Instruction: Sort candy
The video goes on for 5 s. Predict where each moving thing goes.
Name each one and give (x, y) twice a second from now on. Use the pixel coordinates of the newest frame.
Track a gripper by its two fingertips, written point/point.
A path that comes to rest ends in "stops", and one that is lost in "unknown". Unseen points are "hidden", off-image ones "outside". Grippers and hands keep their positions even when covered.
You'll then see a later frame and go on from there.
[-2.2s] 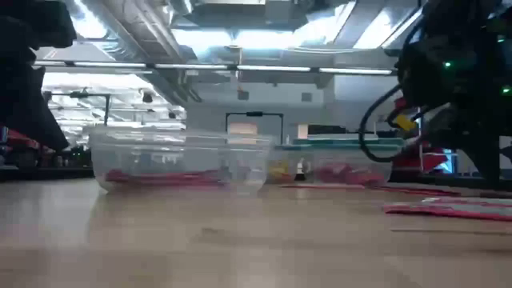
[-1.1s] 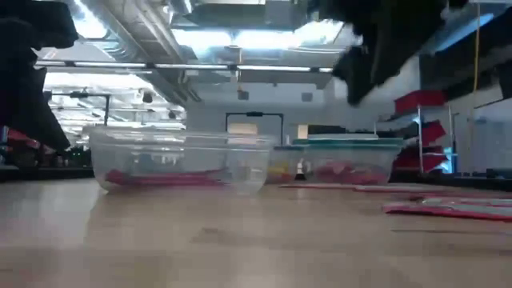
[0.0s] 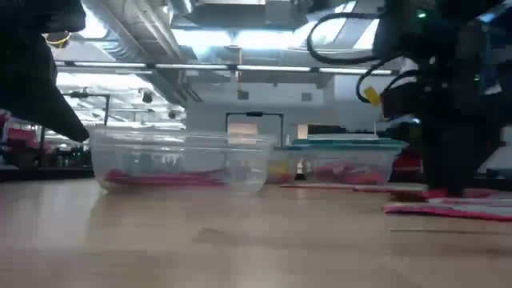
pink candy packet: (444, 194) (334, 124) (223, 90) (174, 143) (166, 172) stops
pink candy packet: (454, 210) (454, 210) (454, 210) (454, 210) (454, 210) (454, 210) (454, 210) (454, 210) (454, 210) (446, 211) (430, 126)
robot's left gripper: (85, 137)/(85, 137) (85, 136)/(85, 136) (78, 125)/(78, 125) (88, 118)/(88, 118) (83, 113)/(83, 113) (83, 89)/(83, 89) (86, 85)/(86, 85) (87, 85)/(87, 85) (86, 86)/(86, 86) (91, 86)/(91, 86) (90, 87)/(90, 87)
robot's right gripper: (457, 207)/(445, 205) (341, 132)/(341, 132) (202, 78)/(202, 78) (182, 123)/(186, 123) (238, 79)/(239, 82) (318, 72)/(314, 76) (392, 151)/(385, 149) (397, 185)/(392, 182) (457, 146)/(430, 156) (509, 221)/(467, 215) (467, 205)/(465, 206)

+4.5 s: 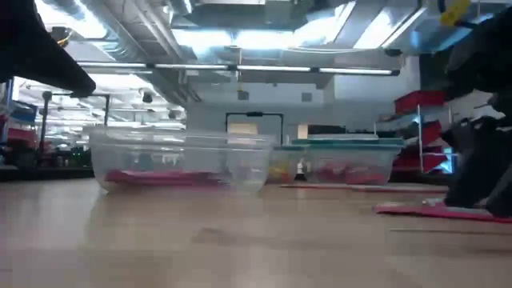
pink candy packet: (446, 211) (430, 126) (413, 41) (356, 26) (272, 58) (188, 90) (172, 97) (175, 96) (195, 88) (214, 80) (211, 81)
robot's left gripper: (91, 86)/(91, 86) (90, 87)/(90, 87) (95, 88)/(95, 88) (94, 88)/(94, 88) (97, 62)/(97, 62) (108, 46)/(108, 46) (147, 64)/(143, 74) (157, 84)/(154, 97) (154, 91)/(154, 91) (148, 98)/(148, 98) (158, 70)/(159, 78)
robot's right gripper: (509, 221)/(467, 215) (467, 205)/(465, 206) outside outside (198, 62)/(198, 63) (164, 80)/(164, 82) (167, 85)/(167, 87) (168, 82)/(168, 84) (173, 79)/(173, 81) (211, 73)/(211, 74) (204, 73)/(204, 75)

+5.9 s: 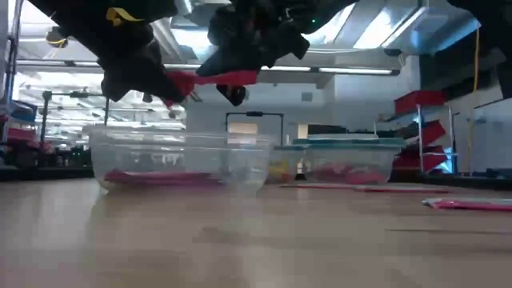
pink candy packet: (206, 82) (205, 89) (193, 116) (168, 113) (195, 84) (204, 76) (203, 78) (202, 79) (203, 81) (206, 71) (203, 80)
robot's left gripper: (183, 97)/(183, 97) (179, 100)/(179, 100) (158, 123)/(158, 123) (146, 89)/(146, 89) (184, 76)/(184, 76) (200, 53)/(201, 53) (200, 54)/(200, 54) (200, 53)/(200, 53) (199, 54)/(199, 54) (197, 53)/(197, 53) (173, 43)/(173, 43)
robot's right gripper: (198, 67)/(198, 68) (199, 59)/(196, 76) (243, 69)/(246, 74) (302, 94)/(302, 94) (265, 49)/(266, 63) (231, 30)/(227, 35) (182, 64)/(197, 54) (190, 56)/(218, 49) (187, 87)/(215, 78) (196, 105)/(208, 99) (197, 98)/(197, 98)

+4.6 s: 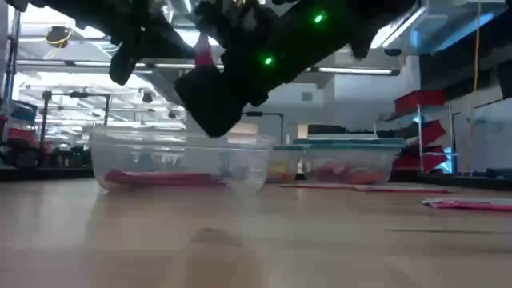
pink candy packet: (206, 68) (202, 83) (182, 95) (183, 163) (184, 179) stops
pink candy packet: (477, 204) (477, 204) (477, 204) (477, 204) (477, 204) (477, 204) (477, 204) (477, 204) (477, 204) (445, 170) (392, 111)
robot's left gripper: (194, 54)/(194, 54) (167, 33)/(167, 33) (148, 26)/(148, 26) (146, 31)/(146, 31) (137, 49)/(137, 49) (130, 51)/(130, 51) (131, 51)/(131, 51) (132, 54)/(132, 54) (131, 54)/(131, 54) (131, 54)/(131, 54) (131, 59)/(131, 59)
robot's right gripper: (197, 104)/(202, 102) (202, 107)/(202, 107) (193, 115)/(193, 115) (199, 131)/(200, 131) (229, 44)/(228, 46) (302, 24)/(298, 25) (349, 72)/(344, 75) (357, 135)/(349, 136) (501, 176)/(468, 176) (495, 233)/(469, 223) (454, 211)/(453, 211)

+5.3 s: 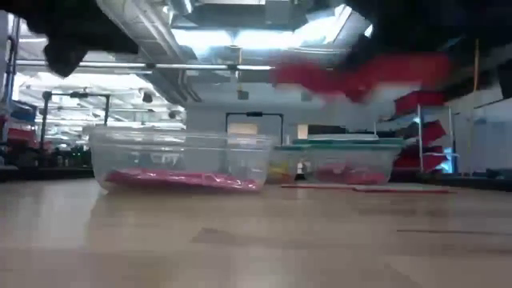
pink candy packet: (360, 76) (229, 19) (206, 43) (208, 47) (206, 53) (193, 98) (180, 144) (172, 173) stops
pink candy packet: (402, 189) (402, 189) (402, 189) (402, 189) (402, 189) (402, 189) (402, 189) (402, 188) (401, 186) (381, 173) (286, 118)
robot's left gripper: (136, 48)/(136, 48) outside (155, 0)/(141, 3) (183, 26)/(180, 31) (181, 30)/(181, 30) (176, 46)/(176, 46) (163, 110)/(168, 105) (158, 68)/(163, 55) (139, 34)/(138, 14) stops
robot's right gripper: (321, 72)/(321, 72) (199, 8)/(199, 8) (185, 29)/(184, 31) (184, 27)/(184, 29) (191, 34)/(189, 39) (231, 60)/(232, 71) (295, 48)/(294, 56) (372, 133)/(367, 130) (368, 191)/(370, 186) (370, 201)/(370, 200) (250, 15)/(250, 15)

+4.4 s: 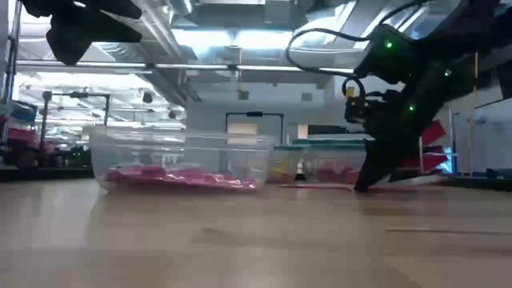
pink candy packet: (164, 174) (164, 174) (164, 174) (167, 175) (174, 176) (190, 177) stops
pink candy packet: (184, 179) (184, 179) (184, 179) (187, 180) (194, 180) (210, 181) stops
pink candy packet: (172, 173) (172, 173) (172, 173) (175, 174) (182, 175) (198, 176) stops
pink candy packet: (400, 184) (305, 129) (209, 73) (175, 103) (164, 144) (181, 149) (182, 174) stops
pink candy packet: (322, 186) (322, 186) (322, 186) (322, 186) (322, 186) (322, 186) (322, 186) (322, 186) (323, 186) (328, 187) (354, 192)
clear open plastic container: (181, 160) (181, 160) (181, 160) (184, 160) (191, 160) (207, 161) stops
robot's left gripper: (140, 34)/(139, 14) (140, 34)/(139, 14) (140, 34)/(139, 13) (138, 34)/(138, 14) (137, 37)/(137, 17) (137, 37)/(137, 18) (136, 40)/(135, 21) (132, 57)/(132, 38) stops
robot's right gripper: (369, 201)/(371, 200) (274, 81)/(274, 81) outside (161, 51)/(161, 51) (189, 122)/(189, 122) (191, 97)/(191, 97) (226, 101)/(237, 101) (331, 162)/(328, 155) (325, 176)/(327, 174) (330, 188)/(330, 188) (351, 169)/(351, 169)

